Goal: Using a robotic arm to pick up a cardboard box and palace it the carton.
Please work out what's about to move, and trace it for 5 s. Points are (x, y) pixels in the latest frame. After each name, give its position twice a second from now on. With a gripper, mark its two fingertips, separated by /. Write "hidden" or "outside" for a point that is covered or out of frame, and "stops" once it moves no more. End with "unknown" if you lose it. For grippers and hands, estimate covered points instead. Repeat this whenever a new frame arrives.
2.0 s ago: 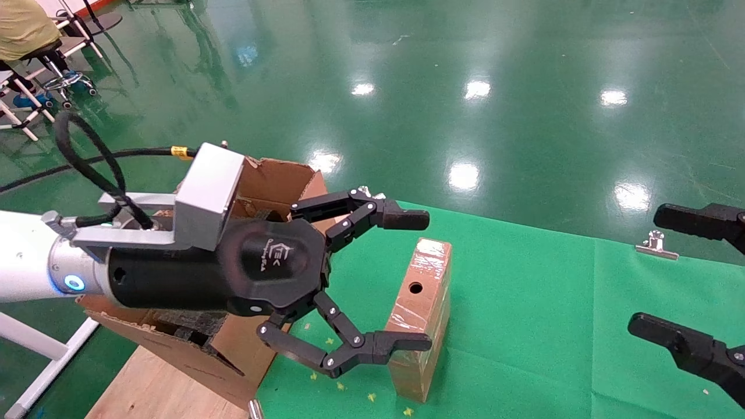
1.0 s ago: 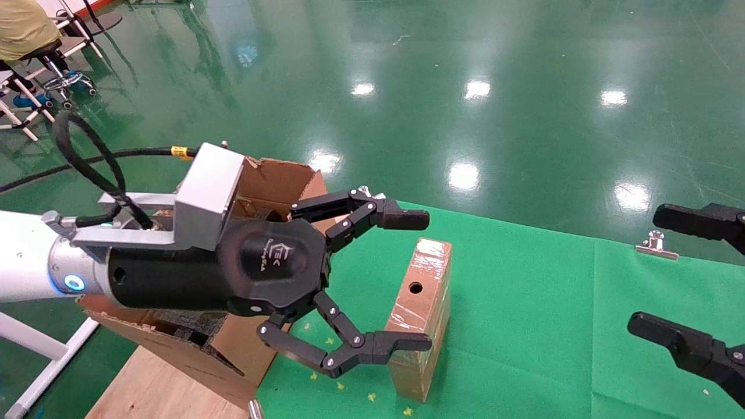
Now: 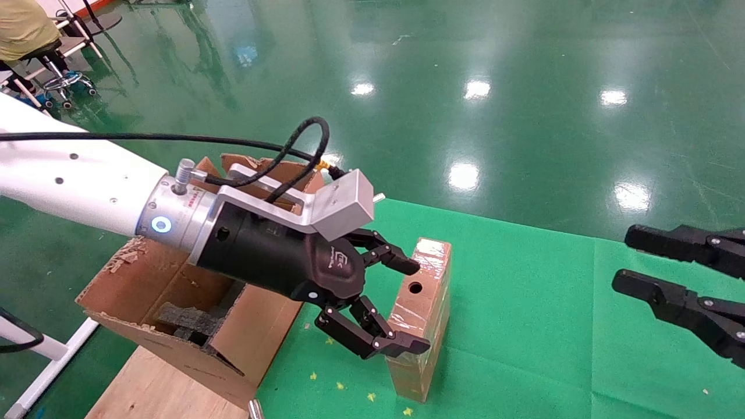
small taped cardboard box: (418, 320) (418, 320) (418, 320) (418, 320) (418, 320) (417, 320) (416, 319) (388, 267) (342, 182) (279, 118) (170, 144)
robot's left gripper: (425, 344)/(421, 277) (431, 323)/(416, 269) (443, 298)/(416, 255) (441, 298)/(405, 262) (454, 313)/(412, 280) (454, 312)/(411, 280) (451, 311)/(415, 284) (443, 307)/(424, 293) (413, 239)/(404, 233) (281, 93)/(273, 89) (174, 121)/(166, 118)

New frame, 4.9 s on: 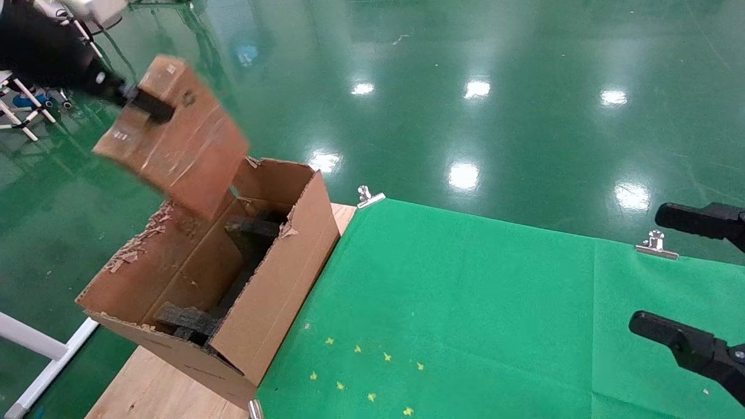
small taped cardboard box: (173, 137) (157, 172) (160, 209) (165, 235) (174, 248) (183, 261) (192, 270) (196, 275) (197, 276) (198, 275) (215, 288)
robot's left gripper: (186, 110)/(178, 107) (161, 151)/(154, 148) (164, 189)/(157, 186) (161, 219)/(154, 216) (163, 237)/(156, 234) (174, 250)/(168, 248) (189, 261)/(182, 259) (197, 273)/(191, 271) (199, 275)/(194, 274) (198, 269)/(185, 265) (207, 246)/(181, 240)

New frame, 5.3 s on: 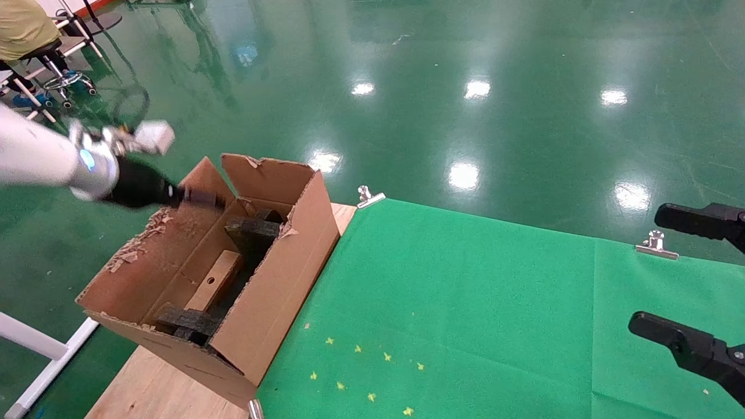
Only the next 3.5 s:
robot's left gripper: (227, 204)/(195, 201) (287, 162)/(260, 165) (311, 174)/(287, 173) (356, 201)/(337, 184) (392, 234)/(380, 197) (415, 277)/(410, 210) (424, 330)/(424, 230) (425, 338)/(425, 233)

